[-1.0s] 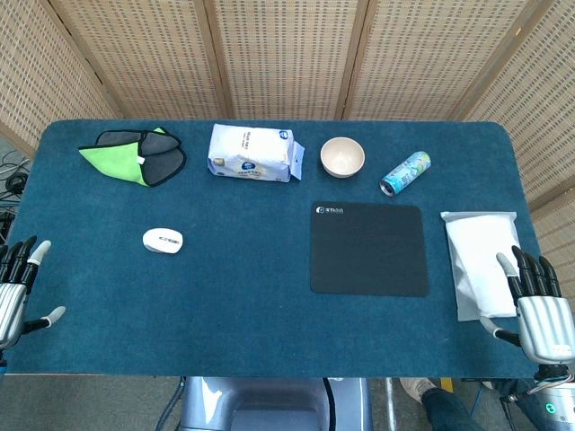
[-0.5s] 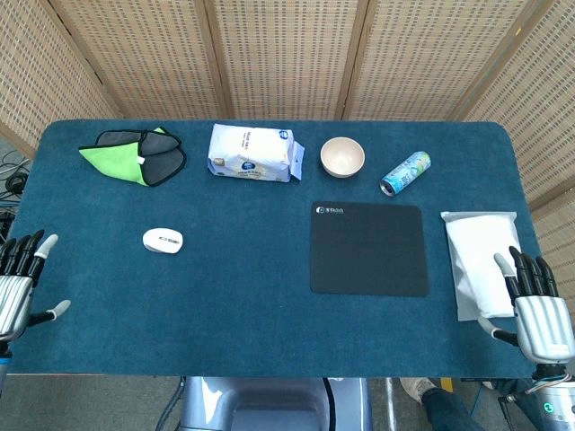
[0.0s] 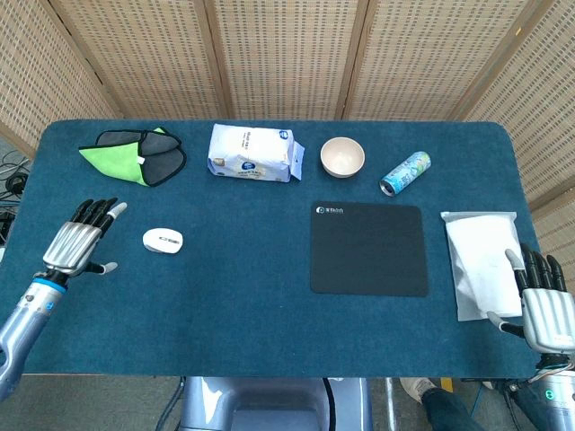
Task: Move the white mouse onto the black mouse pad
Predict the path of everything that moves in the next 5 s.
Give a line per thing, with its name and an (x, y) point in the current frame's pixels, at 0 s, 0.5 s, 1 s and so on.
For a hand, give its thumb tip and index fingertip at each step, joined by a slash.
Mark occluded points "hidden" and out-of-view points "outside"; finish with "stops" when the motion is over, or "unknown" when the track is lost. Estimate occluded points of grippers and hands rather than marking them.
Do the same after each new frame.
white computer mouse: (163, 241) (163, 241) (163, 241) (187, 239) (252, 236) (273, 239) stops
left robot hand: (115, 265)/(125, 205) (142, 255)/(156, 205) (155, 257)/(170, 222) (180, 255)/(196, 224) (243, 252)/(262, 221) (266, 256)/(287, 217) (226, 246)/(244, 188) (136, 240)/(135, 172) (62, 276)/(43, 207) stops
right robot hand: (489, 313)/(508, 251) (500, 307)/(524, 246) (506, 306)/(533, 244) (510, 305)/(538, 243) (515, 305)/(547, 243) (519, 304)/(552, 242) (510, 303)/(539, 241) (460, 295)/(473, 232) (366, 277)/(352, 217) (303, 266)/(290, 211) (284, 260)/(276, 207)

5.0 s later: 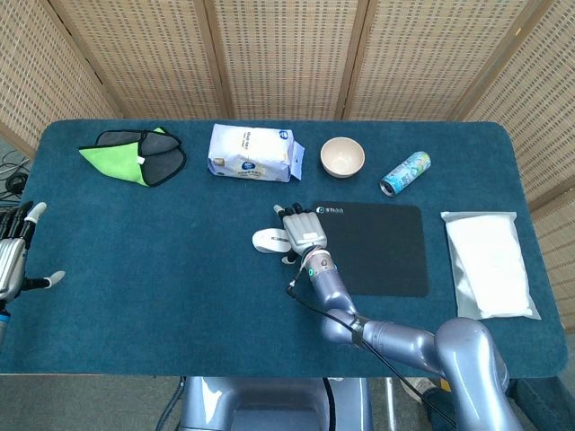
white computer mouse: (272, 241) (272, 240) (270, 238) (267, 247) (308, 283) (347, 273) (363, 250) (366, 250) (364, 242) (363, 237) (363, 237)
right robot hand: (284, 260)/(276, 207) (281, 256)/(275, 214) (277, 253)/(271, 221) (279, 260)/(262, 226) (326, 290)/(292, 264) (365, 277)/(329, 257) (380, 251)/(343, 237) (378, 251)/(345, 242) (375, 250)/(340, 237) (371, 249)/(331, 228) (394, 221)/(347, 189)

